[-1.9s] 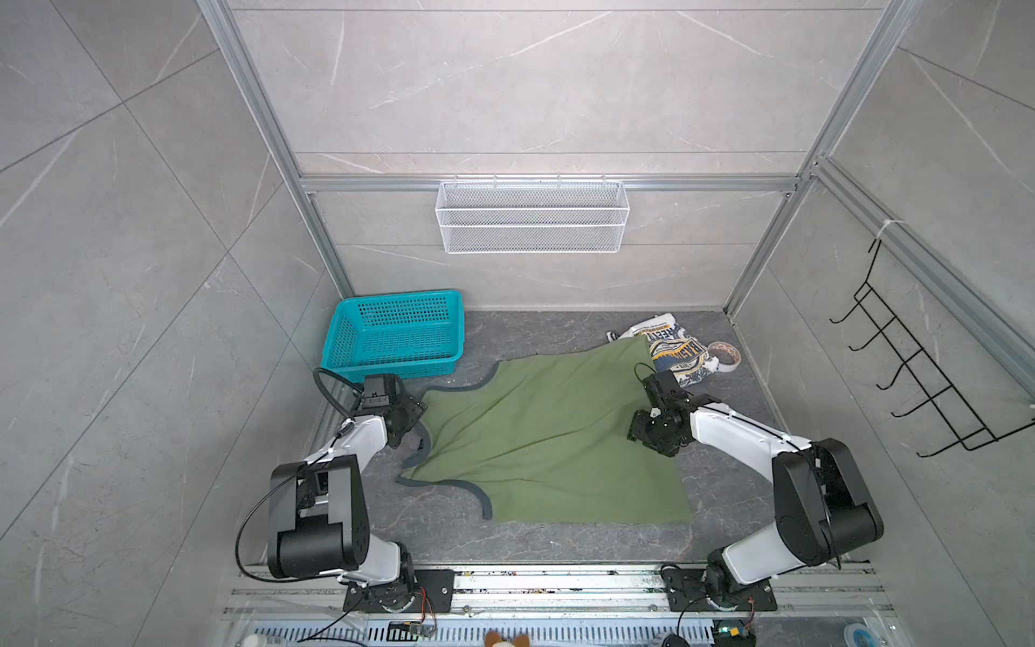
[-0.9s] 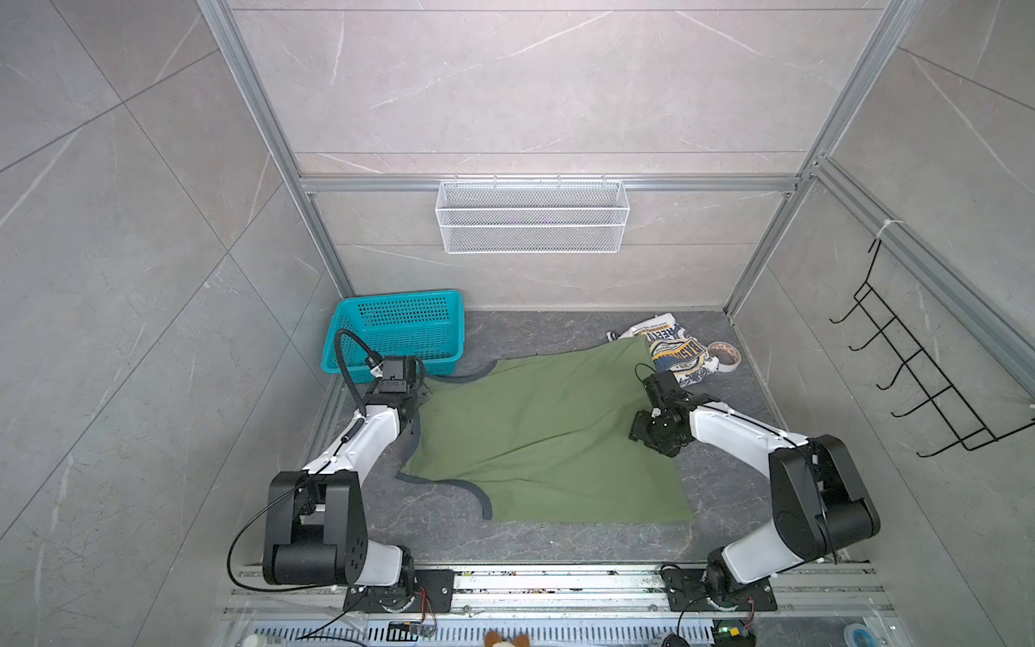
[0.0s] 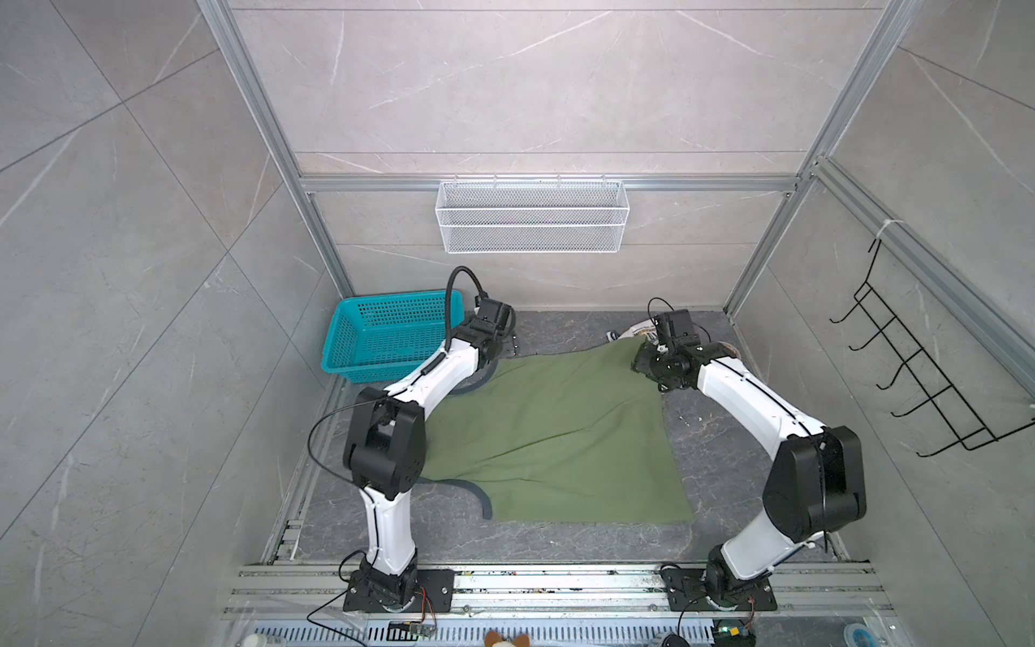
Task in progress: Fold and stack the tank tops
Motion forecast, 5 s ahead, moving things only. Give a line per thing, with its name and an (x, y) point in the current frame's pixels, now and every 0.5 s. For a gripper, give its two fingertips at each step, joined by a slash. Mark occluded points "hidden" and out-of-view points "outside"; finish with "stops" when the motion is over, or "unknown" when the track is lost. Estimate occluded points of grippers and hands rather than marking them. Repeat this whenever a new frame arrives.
robot's left gripper: (480, 345)/(509, 339) (492, 347)/(517, 344) (489, 356)/(510, 353) (500, 354)/(505, 353) (499, 355)/(500, 354) (492, 351)/(493, 351) (491, 375)/(493, 375) (498, 411)/(499, 411) (477, 415)/(498, 410) (483, 414)/(507, 409) (489, 420)/(505, 416)
robot's right gripper: (636, 362)/(658, 373) (638, 348)/(660, 359) (635, 335)/(655, 344) (636, 335)/(646, 340) (641, 336)/(642, 336) (647, 350)/(647, 350) (656, 379)/(656, 379) (661, 413)/(661, 413) (660, 409)/(679, 423) (653, 413)/(673, 427) (654, 418)/(666, 427)

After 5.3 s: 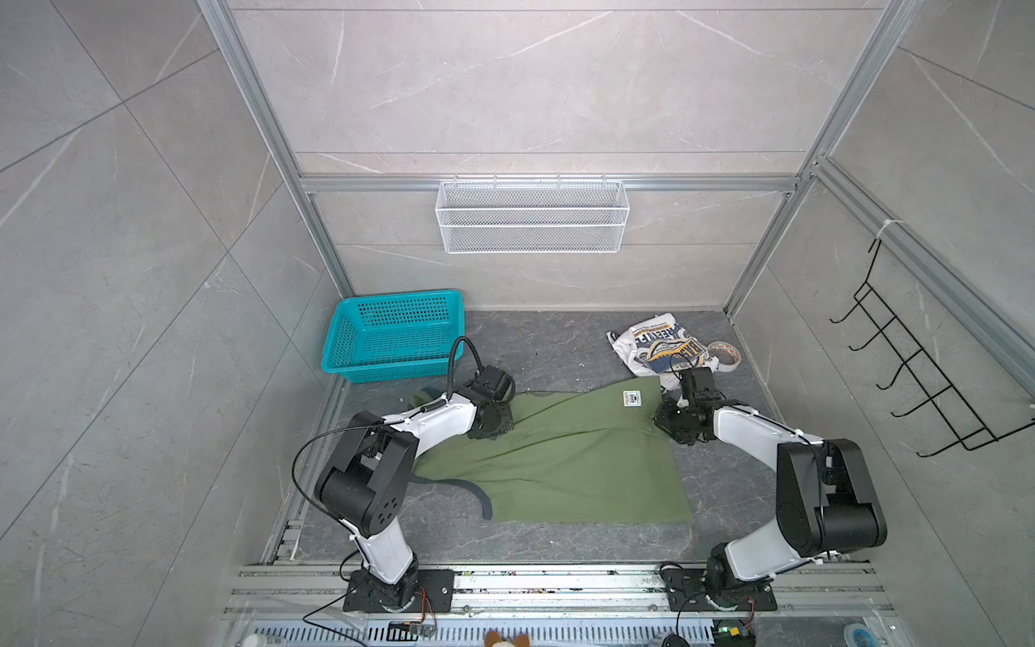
robot's left gripper: (493, 425)/(500, 423) (491, 413)/(492, 412) (486, 436)/(487, 435) (477, 420)/(504, 414) (505, 408)/(527, 403) (488, 403)/(510, 396) (474, 403)/(504, 395) (406, 414)/(427, 398) (412, 402)/(427, 392) (403, 415)/(410, 411) (389, 421)/(399, 412)
robot's right gripper: (656, 421)/(662, 426) (666, 420)/(666, 421) (671, 429)/(672, 430) (667, 410)/(689, 425) (628, 391)/(647, 403) (640, 400)/(657, 413) (643, 389)/(662, 401) (618, 410)/(638, 419) (617, 409)/(637, 418) (626, 413)/(647, 423) (631, 417)/(652, 428)

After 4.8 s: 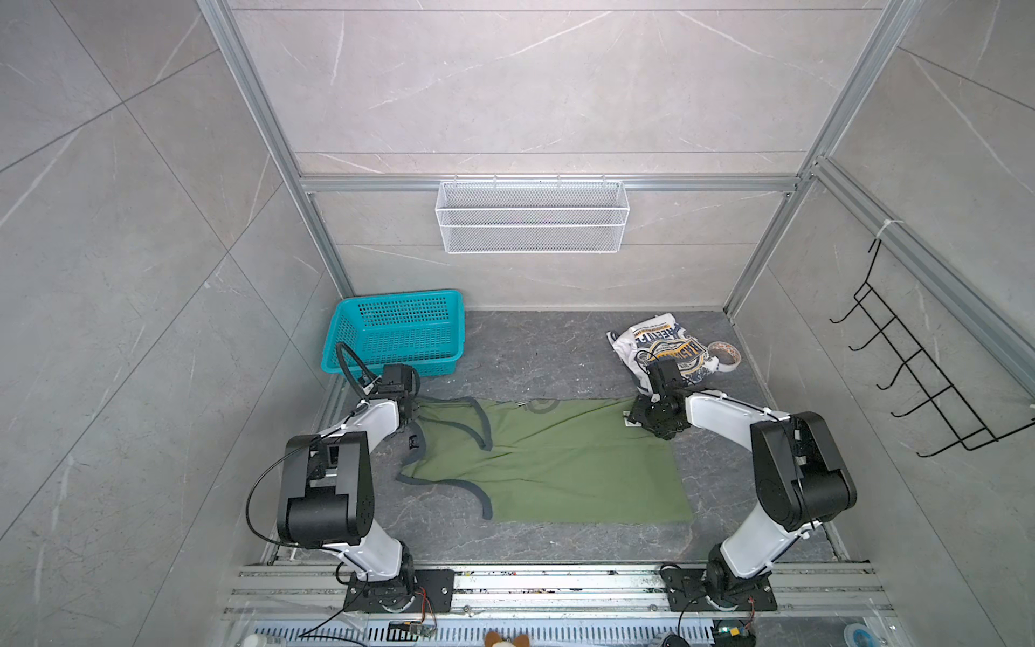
robot's left gripper: (390, 421)/(398, 415) (405, 395)/(423, 385) (405, 403)/(419, 395) (404, 407)/(417, 400) (404, 406)/(411, 402) (394, 416)/(396, 415) (382, 429)/(388, 423) (370, 413)/(399, 387) (387, 427)/(423, 403) (465, 489)/(501, 484) (478, 520)/(506, 515)
robot's right gripper: (631, 418)/(652, 428) (632, 417)/(652, 428) (632, 417)/(653, 428) (632, 417)/(653, 428) (632, 417)/(653, 428) (635, 415)/(655, 427) (637, 414)/(657, 427) (641, 412)/(669, 427) (648, 438)/(678, 452) (675, 482)/(704, 503) (675, 511)/(698, 531)

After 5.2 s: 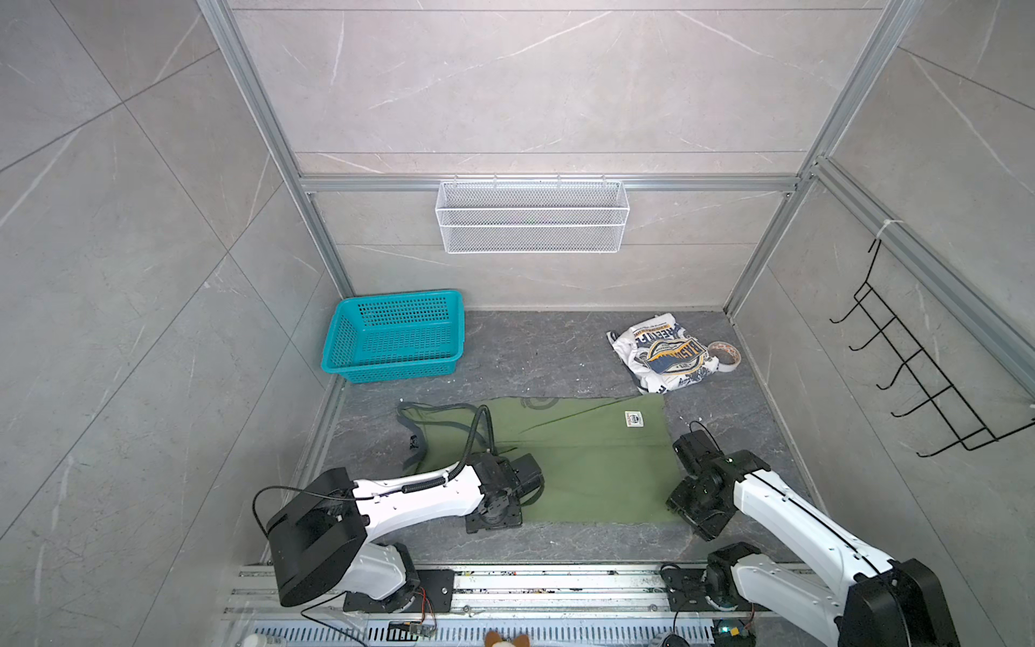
green tank top: (560, 458) (560, 458) (560, 456) (554, 445) stops
robot's left gripper: (481, 520)/(509, 516) (488, 512)/(508, 507) (498, 504)/(502, 503) (502, 468)/(505, 467) (500, 451)/(507, 448) (488, 442)/(507, 436) (459, 440)/(491, 431) (437, 447)/(476, 433) (394, 495)/(419, 475) (407, 480)/(413, 475) (395, 450)/(397, 448)
robot's right gripper: (675, 513)/(695, 531) (680, 517)/(688, 524) (688, 511)/(688, 512) (681, 467)/(681, 467) (668, 447)/(669, 447) (668, 439)/(675, 443) (664, 427)/(687, 435) (633, 421)/(657, 428) (630, 425)/(653, 431) (630, 432)/(654, 438) (640, 440)/(662, 448)

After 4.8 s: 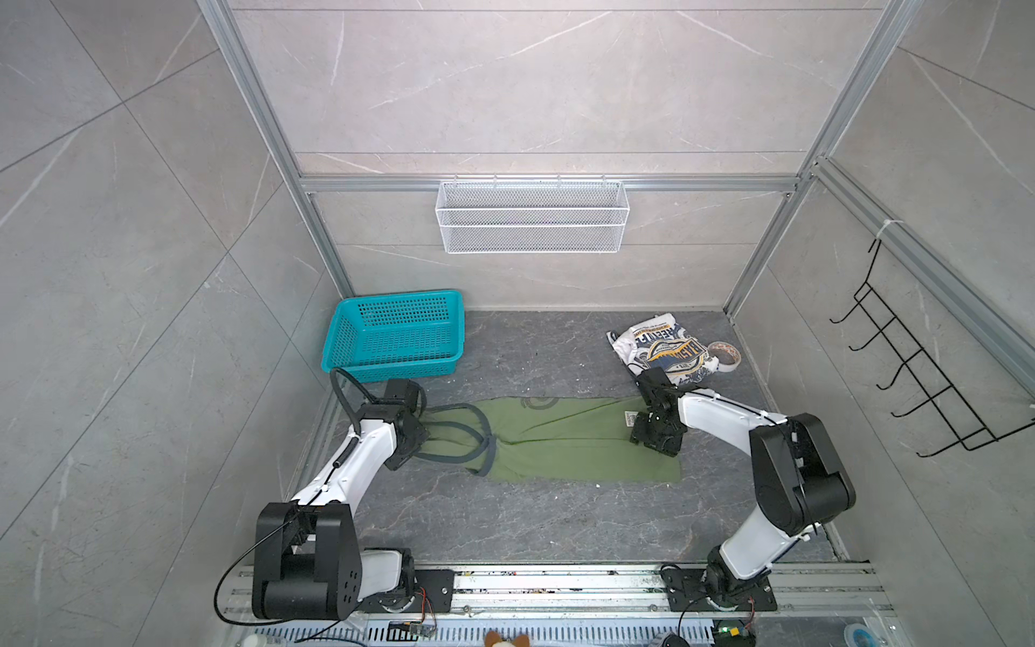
green tank top: (551, 438) (552, 438) (553, 437) (553, 437) (560, 440) (595, 445) (599, 448) (591, 449) (573, 452) (567, 457) (571, 466)
robot's left gripper: (404, 450)/(404, 449) (391, 465)/(406, 452) (369, 446)/(405, 415) (497, 433)/(533, 425) (519, 432)/(552, 431) (578, 417)/(611, 425) (491, 391)/(528, 384) (485, 400)/(510, 394) (490, 351)/(513, 346) (489, 342)/(517, 337) (521, 356)/(549, 354)
robot's right gripper: (637, 442)/(660, 450) (641, 437)/(664, 444) (640, 415)/(665, 421) (627, 423)/(649, 428) (631, 448)/(654, 453) (636, 489)/(660, 496) (634, 493)/(658, 500) (628, 496)/(653, 502) (608, 513)/(633, 515) (588, 516)/(616, 514) (611, 499)/(636, 500)

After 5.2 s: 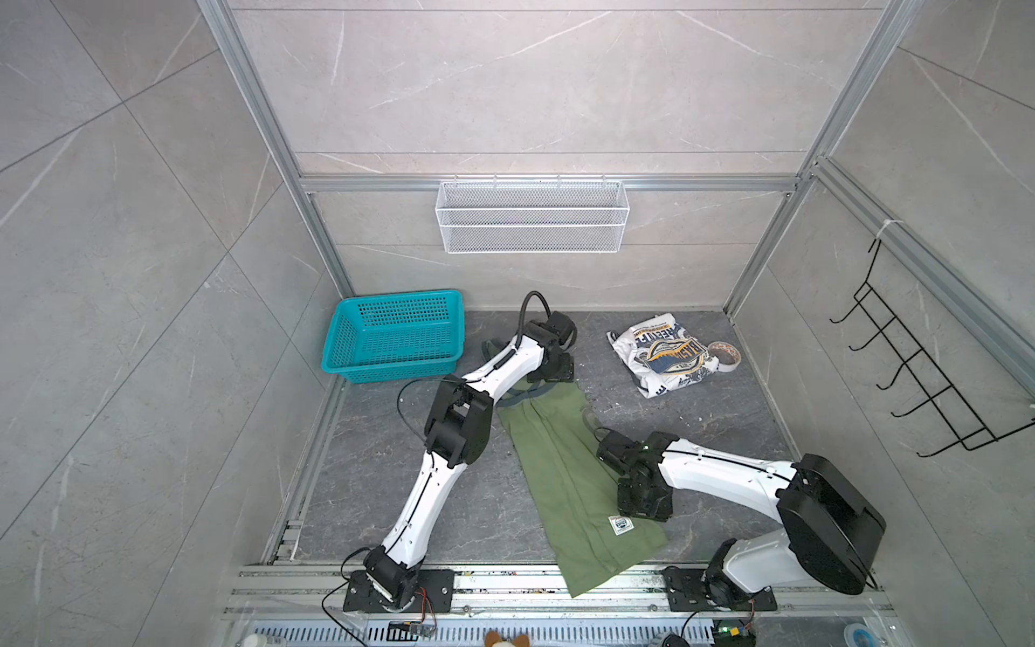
green tank top: (574, 471) (577, 471) (558, 464) (555, 460) (552, 456) (550, 453) (550, 453) (548, 446) (547, 413) (547, 401) (547, 400)
robot's left gripper: (543, 373)/(569, 372) (561, 363)/(584, 362) (567, 354)/(591, 352) (552, 341)/(583, 336) (487, 430)/(523, 424) (483, 549)/(516, 544) (506, 563)/(526, 559) (527, 530)/(530, 529) (519, 420)/(521, 420) (511, 390)/(519, 385) (487, 390)/(511, 378)
robot's right gripper: (630, 514)/(651, 517) (626, 521)/(639, 525) (594, 522)/(614, 525) (578, 514)/(606, 515) (604, 537)/(626, 538) (599, 553)/(618, 555) (601, 556)/(610, 557) (595, 537)/(597, 537) (590, 430)/(591, 431) (578, 395)/(586, 398) (584, 388)/(606, 394)

